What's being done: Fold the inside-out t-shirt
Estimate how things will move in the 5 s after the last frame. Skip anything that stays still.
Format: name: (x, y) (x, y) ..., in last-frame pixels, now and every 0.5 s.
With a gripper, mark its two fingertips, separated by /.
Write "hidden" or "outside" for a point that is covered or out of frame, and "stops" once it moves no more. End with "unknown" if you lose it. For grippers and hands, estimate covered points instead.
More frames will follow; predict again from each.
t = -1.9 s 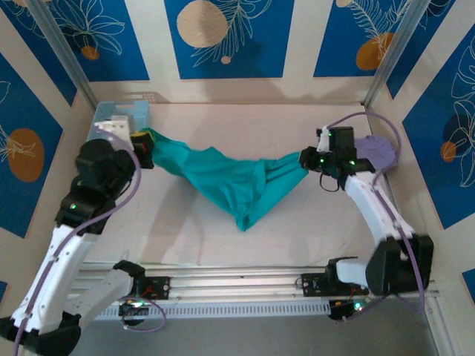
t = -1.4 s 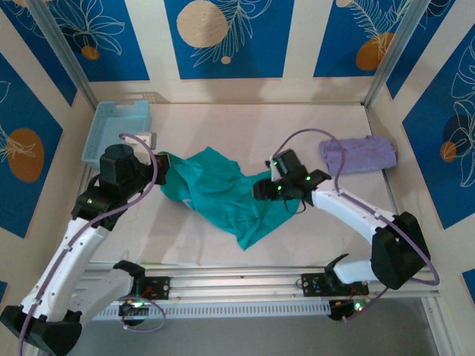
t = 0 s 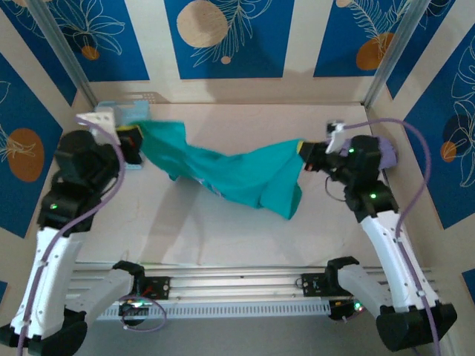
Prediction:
teal t-shirt: (229, 171) (208, 156) (213, 143) (200, 132) (211, 156) (228, 174) (220, 172) stops
robot's left gripper: (136, 127)/(137, 127) (79, 93)/(79, 93) (136, 82)/(136, 82) (66, 83)/(66, 83) (67, 61)/(67, 61) (164, 86)/(169, 86) (170, 119)/(188, 116) (259, 187)/(267, 204) (278, 195)/(282, 210) (280, 204)/(280, 204) (270, 189)/(270, 189)
robot's right gripper: (299, 143)/(299, 143) (331, 118)/(331, 118) (312, 105)/(312, 105) (344, 104)/(344, 104) (373, 103)/(373, 103) (306, 97)/(307, 97) (297, 129)/(308, 131) (301, 198)/(311, 203) (302, 196)/(305, 198) (300, 178)/(300, 178) (289, 163)/(292, 164)

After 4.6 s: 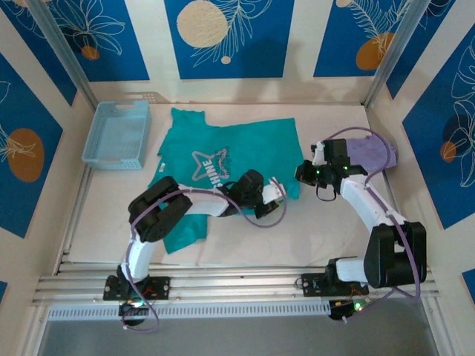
robot's left gripper: (278, 203)/(278, 203) (271, 189)/(271, 189) (271, 191)/(271, 191) (271, 192)/(271, 192) (271, 191)/(271, 191) (271, 192)/(271, 192) (273, 189)/(274, 190) (239, 186)/(249, 190) (166, 231)/(182, 229) (163, 248)/(172, 246) (169, 232)/(169, 232)
robot's right gripper: (298, 174)/(298, 174) (289, 165)/(296, 167) (278, 186)/(288, 188) (296, 171)/(300, 172) (286, 180)/(294, 182) (296, 175)/(296, 175) (296, 172)/(296, 172) (299, 174)/(299, 174) (295, 174)/(295, 174) (296, 172)/(296, 172) (299, 168)/(299, 168)

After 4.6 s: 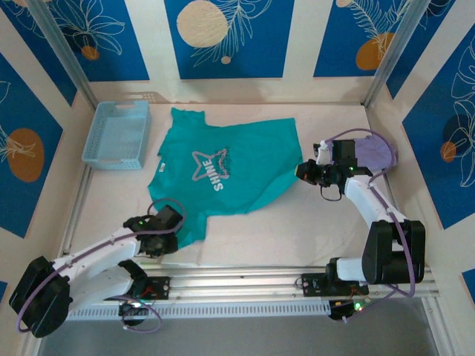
teal t-shirt: (217, 171) (217, 167) (205, 176) (212, 181) (229, 186) (229, 184) (229, 182) (229, 181) (231, 180) stops
robot's left gripper: (164, 248)/(171, 247) (169, 213)/(169, 213) (77, 124)/(77, 124) (104, 67)/(104, 67) (168, 96)/(178, 95) (177, 145)/(190, 141) (188, 196)/(201, 193) (182, 203)/(196, 200) (180, 222)/(195, 220) (198, 233)/(212, 232) (207, 216)/(221, 216)
robot's right gripper: (296, 172)/(296, 172) (301, 163)/(301, 163) (343, 119)/(343, 119) (353, 107)/(353, 107) (300, 107)/(304, 108) (296, 150)/(305, 153) (313, 207)/(322, 213) (316, 212)/(319, 214) (325, 197)/(325, 197) (326, 189)/(326, 189) (325, 188)/(325, 188)

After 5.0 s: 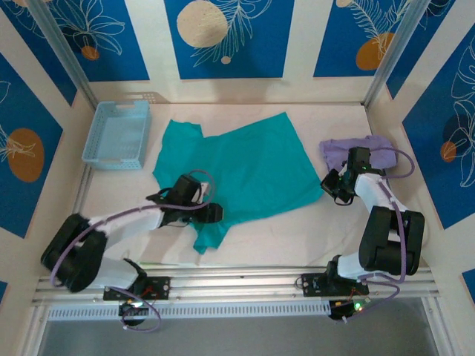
robot's left gripper: (207, 215)/(221, 215) (184, 242)/(197, 243) (190, 255)/(200, 258) (191, 254)/(198, 256) (200, 251)/(206, 253) (202, 251)/(206, 252) (190, 234)/(190, 234) (171, 222)/(171, 222) (174, 236)/(174, 236) (178, 217)/(178, 217) (174, 210)/(174, 210)
robot's right gripper: (325, 188)/(325, 188) (325, 188)/(325, 188) (324, 187)/(324, 187) (324, 187)/(324, 187) (324, 187)/(324, 187) (323, 186)/(323, 186) (325, 182)/(325, 182) (324, 185)/(324, 185) (329, 190)/(329, 190) (323, 177)/(323, 177) (312, 166)/(312, 166)

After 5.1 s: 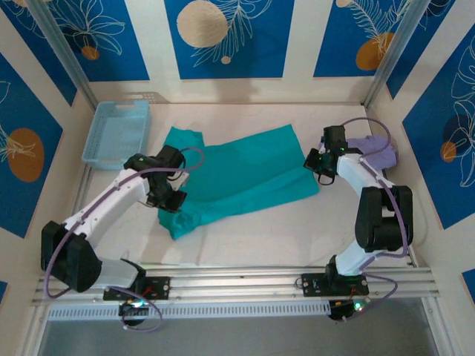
teal t-shirt: (233, 179) (233, 176) (233, 176) (235, 176) (245, 181) stops
robot's left gripper: (173, 209)/(173, 209) (168, 178)/(176, 181) (168, 200)/(181, 200) (176, 209)/(181, 209) (173, 209)/(177, 209) (172, 189)/(181, 187) (182, 189)/(191, 187) (186, 187)/(187, 187) (189, 179)/(189, 179) (190, 176)/(191, 176) (179, 177)/(188, 176)
robot's right gripper: (311, 165)/(311, 165) (307, 160)/(313, 162) (276, 171)/(283, 173) (283, 189)/(289, 192) (294, 201)/(299, 203) (230, 178)/(238, 177) (211, 182)/(218, 182) (213, 181)/(213, 181) (219, 175)/(219, 175) (222, 174)/(222, 175) (231, 174)/(238, 174)

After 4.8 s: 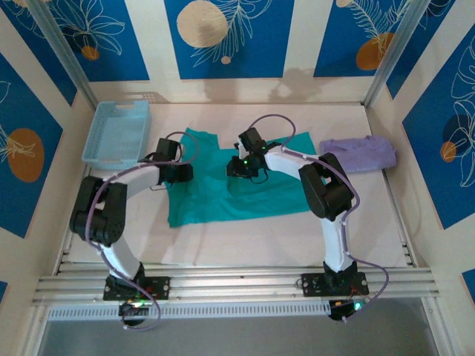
teal t-shirt: (245, 181) (245, 181) (247, 186) (243, 194) stops
robot's left gripper: (182, 174)/(190, 173) (193, 203)/(201, 202) (186, 210)/(193, 209) (170, 207)/(185, 204) (178, 154)/(193, 151) (183, 150)/(198, 147) (183, 140)/(198, 138) (192, 136)/(200, 135) (198, 137)/(198, 137) (191, 133)/(191, 133) (195, 165)/(195, 165)
robot's right gripper: (228, 174)/(234, 174) (233, 189)/(240, 190) (255, 204)/(260, 205) (254, 207)/(263, 208) (308, 150)/(320, 156) (308, 154)/(319, 157) (312, 156)/(314, 157) (312, 156)/(313, 156) (312, 154)/(313, 154) (312, 149)/(313, 149) (315, 152)/(316, 152)

